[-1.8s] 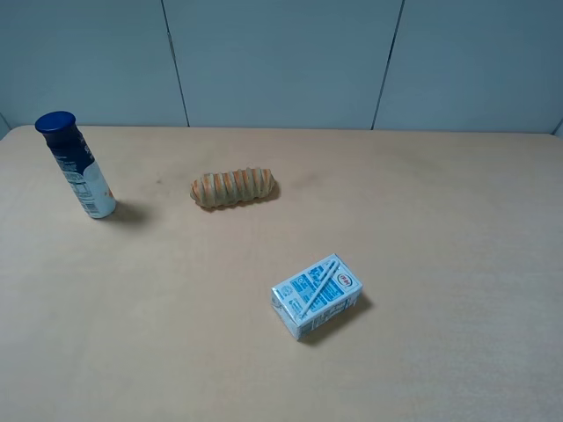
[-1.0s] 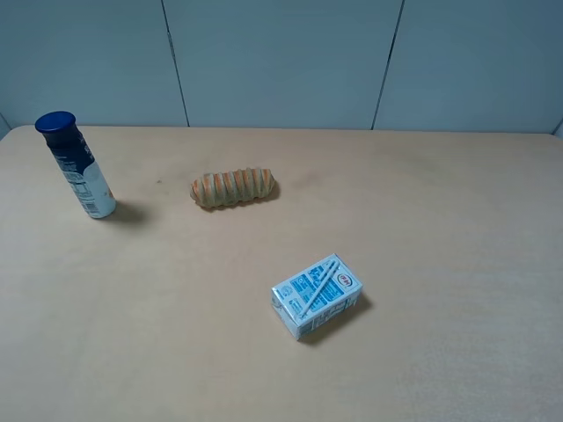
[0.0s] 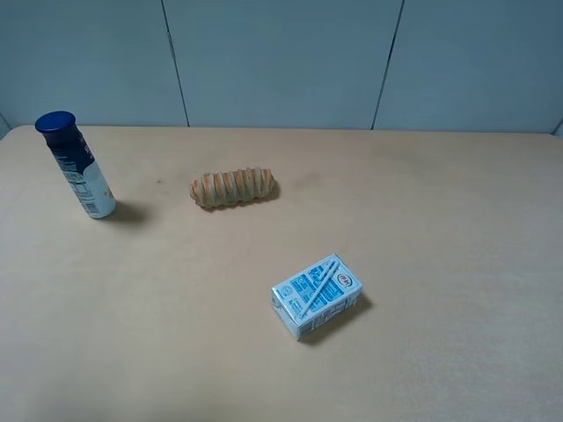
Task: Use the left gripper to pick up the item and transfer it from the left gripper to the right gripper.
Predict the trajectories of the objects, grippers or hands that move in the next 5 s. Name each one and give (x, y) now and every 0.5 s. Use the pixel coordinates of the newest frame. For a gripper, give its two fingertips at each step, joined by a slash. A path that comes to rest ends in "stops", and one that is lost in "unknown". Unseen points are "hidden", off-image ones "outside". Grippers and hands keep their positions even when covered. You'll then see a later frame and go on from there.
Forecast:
blue and white bottle: (77, 166) (77, 166) (77, 166) (77, 166) (77, 166) (77, 166) (77, 166) (77, 166) (75, 149) (77, 102) (106, 78)
left gripper: outside outside (56, 86)/(0, 85) (78, 101)/(0, 99) (82, 127)/(6, 124) (92, 150)/(18, 147) (101, 162)/(30, 157) (93, 165)/(44, 160) (86, 149)/(47, 145) (87, 98)/(46, 99) (114, 67)/(73, 76)

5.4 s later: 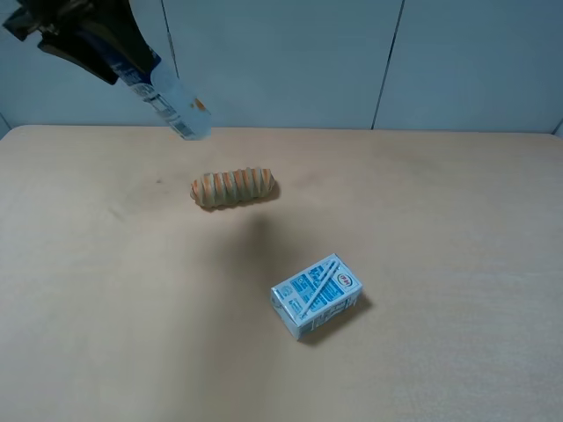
blue and white bottle: (146, 84) (220, 113) (246, 130) (254, 150) stops
left gripper: (151, 70)/(114, 83) (218, 91)/(185, 116) (240, 108)/(212, 138) (247, 131)/(222, 164) stops
right gripper: outside outside outside outside outside outside outside (319, 197)/(362, 107) (285, 209)/(324, 126) (272, 212)/(311, 133) (260, 215)/(299, 140)

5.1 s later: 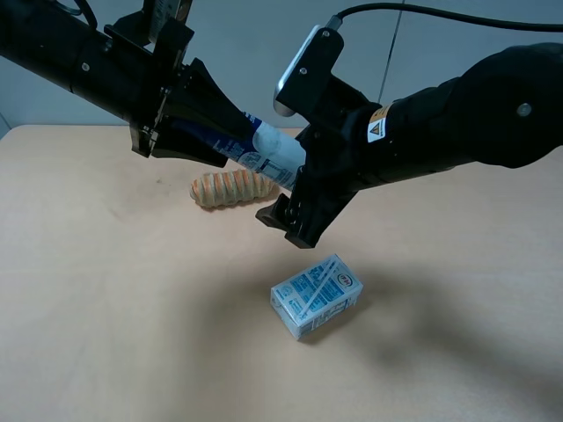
left gripper: (248, 132)/(224, 165) (247, 133)/(223, 166) (259, 108)/(221, 170) (245, 89)/(196, 144) (218, 69)/(162, 103) outside outside outside outside outside outside
right gripper: (258, 215)/(296, 141) (266, 193)/(292, 153) (265, 195)/(291, 154) (265, 196)/(291, 155) (265, 196)/(291, 155) (265, 196)/(291, 155) (265, 198)/(292, 156) (265, 198)/(292, 157) (265, 198)/(293, 157) (265, 199)/(293, 157) (266, 202)/(295, 161)

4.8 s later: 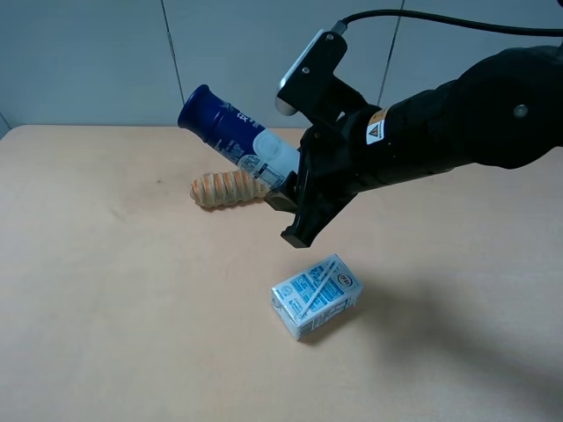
blue and white bottle: (258, 153) (263, 157) (322, 117) (408, 126) (436, 162) (420, 197) (417, 204) (414, 211) (412, 216) stops
right gripper: (265, 199)/(293, 157) (267, 205)/(297, 165) (313, 164)/(354, 135) (394, 165)/(432, 142) (422, 194)/(458, 174) (410, 225)/(444, 205) (407, 231)/(442, 211) (399, 234)/(446, 222) (396, 235)/(449, 227) (426, 183)/(488, 177) (452, 136)/(523, 132)

